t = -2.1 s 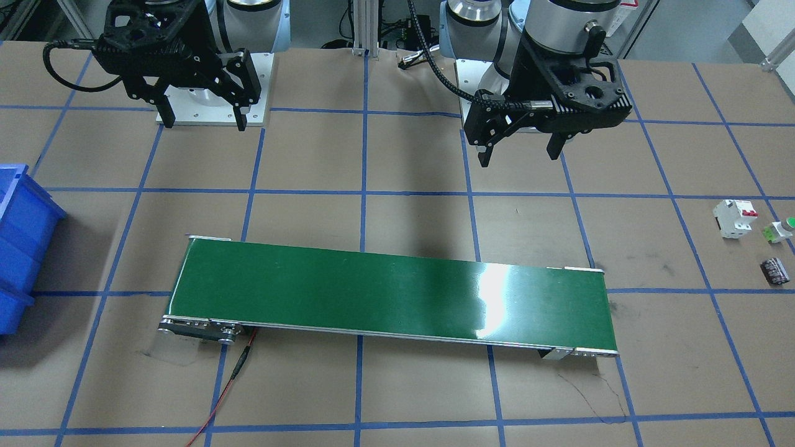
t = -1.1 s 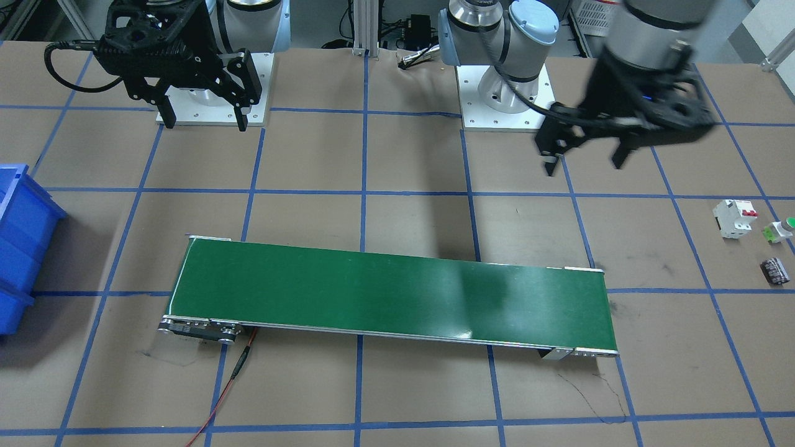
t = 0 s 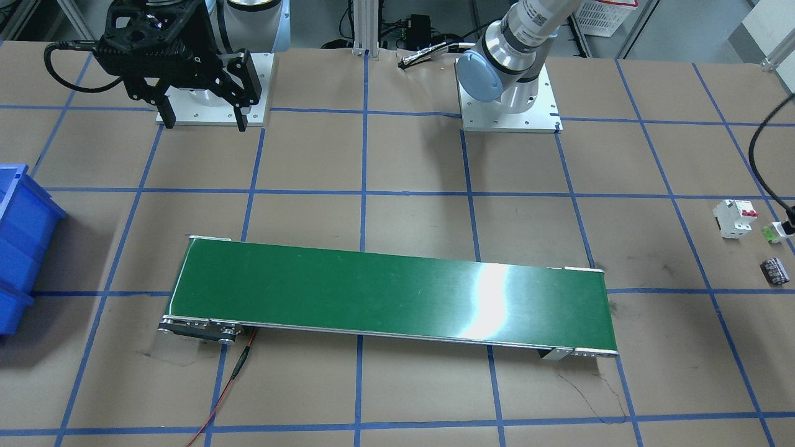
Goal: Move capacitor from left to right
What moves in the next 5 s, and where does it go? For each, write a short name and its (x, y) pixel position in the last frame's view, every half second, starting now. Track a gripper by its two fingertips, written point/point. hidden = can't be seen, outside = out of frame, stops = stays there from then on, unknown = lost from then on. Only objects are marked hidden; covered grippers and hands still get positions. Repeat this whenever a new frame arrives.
small dark cylindrical capacitor: (775, 271) (775, 271) (775, 271) (775, 271) (775, 271) (775, 271) (767, 273) (753, 280) (710, 287) (626, 294) (592, 298)
robot's left gripper: outside/(786, 233) outside/(777, 246) outside/(764, 260) (794, 268)/(754, 267) (790, 270)/(751, 269) (777, 271)/(751, 270) (777, 268)/(763, 267) (776, 277)/(760, 276) (705, 290)/(687, 288) (619, 298)/(602, 295) (598, 301)/(582, 300)

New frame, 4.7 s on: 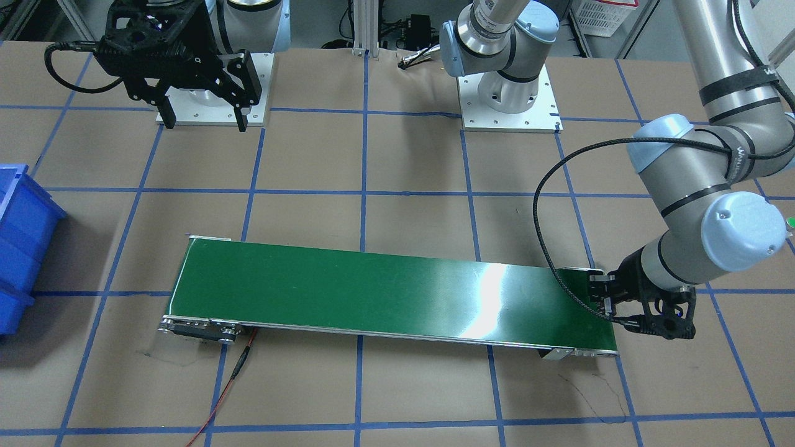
small dark cylindrical capacitor: (600, 296) (589, 299) (578, 303) (563, 305) (540, 304) (517, 302) (493, 300) (470, 298) (448, 296) (427, 294) (404, 293)
robot's left gripper: (609, 298)/(592, 296) (593, 303)/(577, 302) (583, 302)/(566, 302) (571, 303)/(552, 303) (568, 299)/(519, 298) (547, 237)/(492, 235) (543, 192)/(484, 189) (539, 180)/(478, 175) (527, 178)/(466, 169) (543, 181)/(480, 174) (555, 180)/(492, 175)
robot's right gripper: (240, 128)/(174, 124) (240, 127)/(174, 124) (240, 128)/(174, 124) (240, 128)/(174, 125) (242, 151)/(177, 149) (248, 215)/(188, 213) (261, 250)/(210, 251) (270, 260)/(224, 266) (264, 266)/(219, 273) stops

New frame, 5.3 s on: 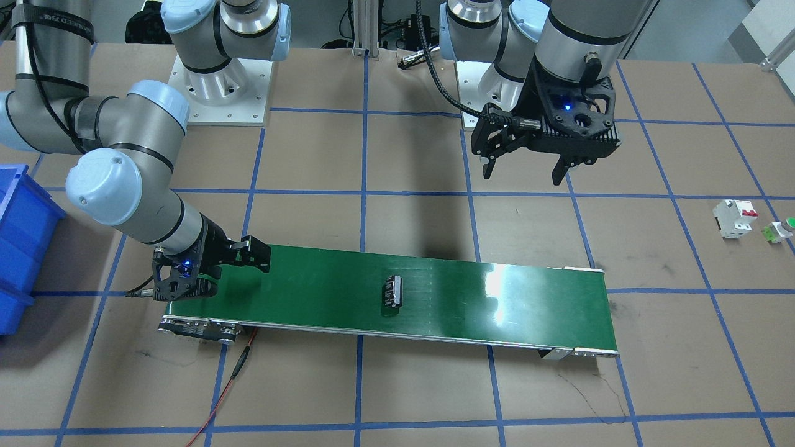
small dark cylindrical capacitor: (393, 292) (369, 290) (346, 288) (323, 286) (301, 285) (278, 284) (254, 282) (236, 283) (153, 286) (56, 289) hidden
robot's right gripper: (265, 267)/(220, 272) (266, 268)/(222, 273) (268, 269)/(224, 274) (268, 269)/(224, 274) (268, 270)/(224, 275) (267, 272)/(224, 274) (266, 272)/(224, 274) (249, 275)/(228, 276) (197, 290)/(177, 290) (32, 275)/(6, 278) outside

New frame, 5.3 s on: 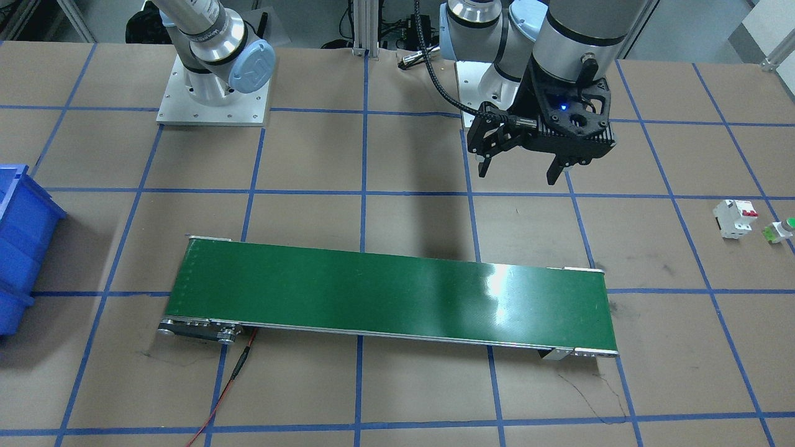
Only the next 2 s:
robot's right gripper: outside outside outside (77, 166)/(6, 180) (212, 145)/(145, 151)

